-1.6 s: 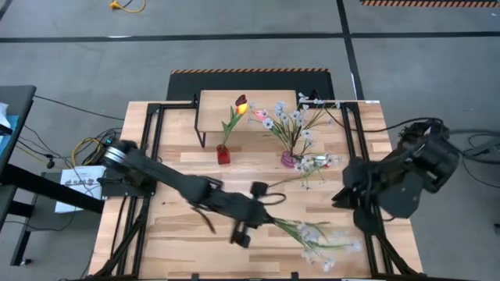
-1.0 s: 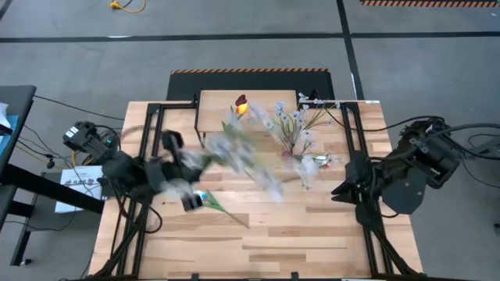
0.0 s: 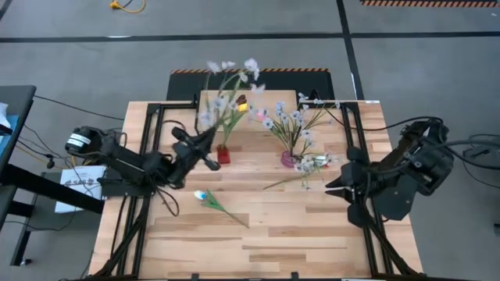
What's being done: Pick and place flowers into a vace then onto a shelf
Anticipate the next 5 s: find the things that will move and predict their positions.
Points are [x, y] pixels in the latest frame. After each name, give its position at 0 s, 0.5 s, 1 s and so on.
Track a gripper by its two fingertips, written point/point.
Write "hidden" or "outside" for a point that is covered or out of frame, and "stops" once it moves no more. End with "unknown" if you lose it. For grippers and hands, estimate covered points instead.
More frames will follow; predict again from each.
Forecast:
white flower bunch: [225, 103] [193, 123] [161, 144] [161, 139] [192, 114] [210, 116] [220, 112] [203, 122] [186, 132] [189, 139] [197, 143]
robot's left gripper: [214, 128]/[214, 128] [175, 139]/[175, 139] [144, 144]/[144, 144] [183, 146]/[183, 146] [193, 138]/[193, 138] [208, 136]/[208, 136] [216, 133]/[216, 133] [207, 134]/[207, 134] [198, 142]/[198, 142] [205, 148]/[205, 148] [212, 153]/[212, 153]
robot's right gripper: [326, 192]/[326, 187] [323, 188]/[324, 183] [315, 171]/[316, 167] [314, 168]/[315, 164] [316, 173]/[317, 169] [316, 173]/[317, 169] [313, 173]/[314, 169] [286, 148]/[287, 144] [244, 145]/[247, 137] [223, 148]/[226, 132] [214, 147]/[215, 133]

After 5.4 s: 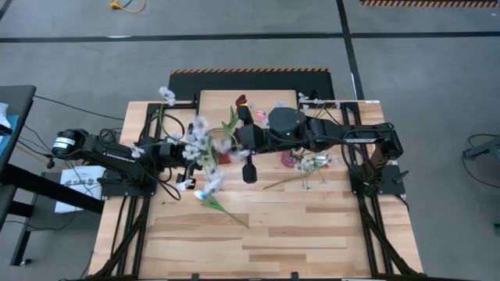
white flower bunch: [199, 144] [200, 144] [201, 144] [202, 144] [198, 148] [186, 159] [180, 171] [180, 163] [177, 154] [183, 149] [189, 146]
robot's left gripper: [214, 153]/[214, 153] [215, 154]/[215, 154] [215, 154]/[215, 154] [215, 154]/[215, 154] [214, 154]/[214, 154] [219, 157]/[219, 160] [226, 152]/[224, 162] [225, 157]/[225, 158] [220, 151]/[220, 151] [214, 143]/[214, 143] [212, 145]/[212, 145]
robot's right gripper: [213, 150]/[213, 149] [216, 145]/[216, 145] [225, 165]/[224, 152] [217, 160]/[216, 144] [215, 150]/[215, 149] [215, 152]/[215, 152] [216, 155]/[216, 155] [216, 156]/[216, 156] [227, 162]/[226, 151] [254, 135]/[256, 123] [271, 140]/[274, 129]

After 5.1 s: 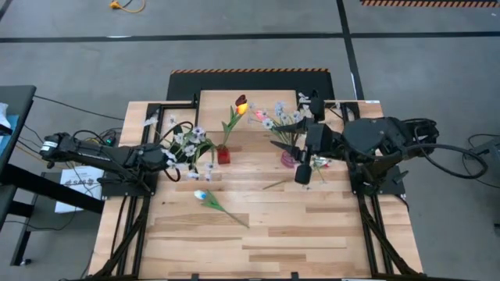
white flower bunch: [190, 146] [191, 144] [196, 136] [206, 134] [222, 130] [226, 128] stops
robot's left gripper: [211, 145]/[211, 145] [209, 145]/[209, 145] [211, 140]/[211, 140] [216, 141]/[216, 141] [221, 142]/[221, 145] [214, 136]/[216, 140] [192, 128]/[194, 132] [177, 135]/[177, 139] [175, 137]/[174, 142] [177, 145]/[176, 150] [177, 154]/[175, 159]
robot's right gripper: [271, 141]/[274, 130] [271, 141]/[274, 130] [271, 141]/[273, 130] [271, 142]/[274, 131] [271, 142]/[274, 131] [271, 142]/[274, 131] [272, 143]/[274, 132] [293, 165]/[293, 154] [312, 209]/[313, 198] [306, 249]/[310, 241] [285, 238]/[291, 234]

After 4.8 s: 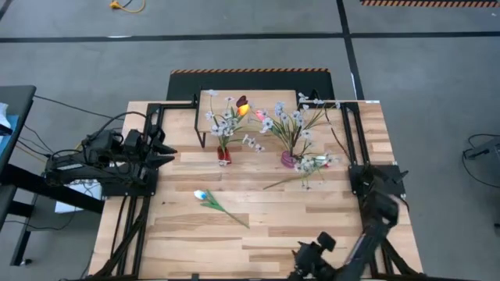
robot's left gripper: [178, 152]/[176, 157] [177, 158]/[175, 163] [178, 161]/[176, 166] [179, 163]/[177, 167] [179, 165]/[177, 170] [180, 166]/[177, 170] [179, 165]/[177, 170] [179, 165]/[177, 169] [179, 165]/[177, 169] [202, 159]/[202, 164] [231, 176]/[230, 181]
robot's right gripper: [293, 249]/[299, 242] [277, 223]/[284, 221] [266, 201]/[271, 200] [262, 195]/[268, 194] [258, 186]/[262, 185] [254, 212]/[257, 208] [296, 255]/[299, 250] [324, 244]/[324, 243] [329, 201]/[329, 201] [313, 207]/[314, 206] [325, 225]/[325, 225]

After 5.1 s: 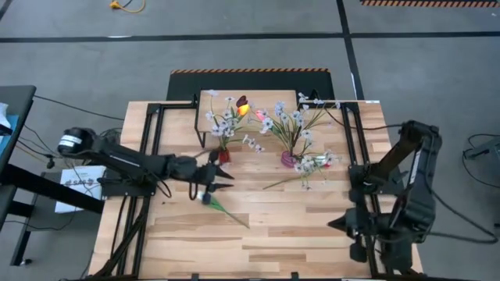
red tulip: [302, 174] [302, 174] [302, 174] [302, 174] [302, 174] [298, 185] [294, 196] [293, 206] [295, 216] [298, 226] [299, 230]
robot's left gripper: [234, 178]/[234, 184] [245, 186]/[246, 195] [261, 187]/[265, 196] [272, 185]/[276, 193] [269, 183]/[273, 190] [267, 190]/[267, 190] [259, 208]/[259, 208] [256, 223]/[256, 223] [254, 230]/[254, 230] [243, 238]/[243, 238] [232, 227]/[232, 227]
robot's right gripper: [328, 224]/[328, 224] [338, 226]/[337, 223] [352, 238]/[352, 237] [364, 245]/[364, 244] [376, 251]/[375, 250] [376, 252]/[376, 251] [375, 251]/[374, 251] [370, 249]/[370, 248] [368, 247]/[368, 246] [369, 235]/[369, 235] [351, 229]/[350, 224]

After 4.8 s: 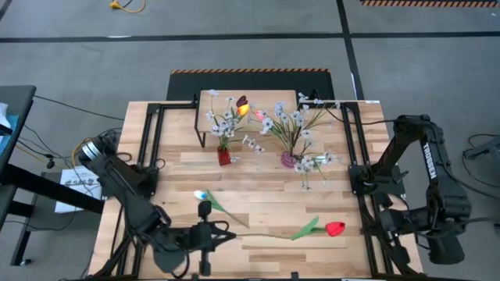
red tulip: [298, 232] [299, 226] [300, 223] [301, 224] [302, 228] [300, 228] [295, 221] [280, 214] [278, 217] [277, 220] [276, 222]
robot's left gripper: [236, 234]/[236, 234] [231, 222]/[231, 222] [232, 222]/[232, 222] [234, 227]/[234, 227] [234, 228]/[234, 228] [234, 228]/[234, 228] [233, 233]/[232, 238] [245, 224]/[243, 237] [261, 224]/[257, 237] [266, 225]/[262, 238] [264, 231]/[264, 231]
robot's right gripper: [362, 233]/[361, 232] [326, 220]/[327, 210] [290, 229]/[290, 213] [267, 230]/[268, 215] [271, 248]/[271, 231] [270, 240]/[270, 239] [265, 230]/[265, 230] [256, 226]/[256, 226] [257, 233]/[257, 233] stops

